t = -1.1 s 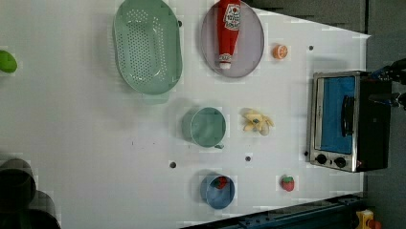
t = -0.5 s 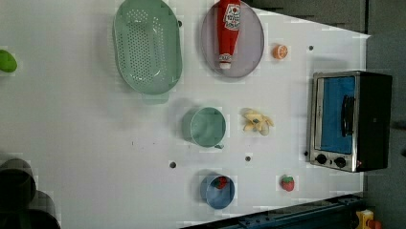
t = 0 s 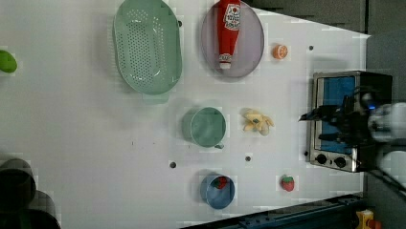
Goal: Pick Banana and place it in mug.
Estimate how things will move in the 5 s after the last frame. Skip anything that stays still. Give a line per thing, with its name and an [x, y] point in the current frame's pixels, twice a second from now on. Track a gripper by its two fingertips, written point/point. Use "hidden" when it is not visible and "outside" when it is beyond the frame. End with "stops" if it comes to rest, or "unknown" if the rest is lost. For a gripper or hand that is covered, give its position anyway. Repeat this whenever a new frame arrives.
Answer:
peeled yellow toy banana: [257, 122] [257, 122] [257, 122] [257, 120] [269, 117] [311, 116] [299, 126] [238, 136] [215, 133] [202, 127] [202, 127]
black robot gripper: [299, 119]/[318, 137] [276, 116]/[295, 129] [254, 116]/[273, 125] [249, 118]/[263, 124] [264, 117]/[272, 121] [306, 117]/[315, 123] [292, 128]/[301, 133] [232, 137]/[241, 143] [209, 135]/[218, 142] [211, 128]/[233, 147] [267, 115]/[289, 139]

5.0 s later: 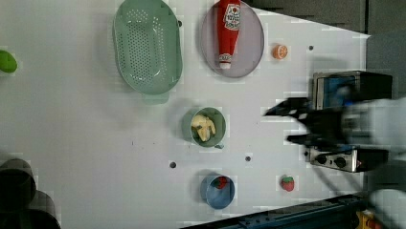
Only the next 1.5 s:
black robot gripper: [264, 114]/[286, 139] [307, 116]/[328, 142] [351, 117]/[370, 146] [375, 118]/[393, 148]

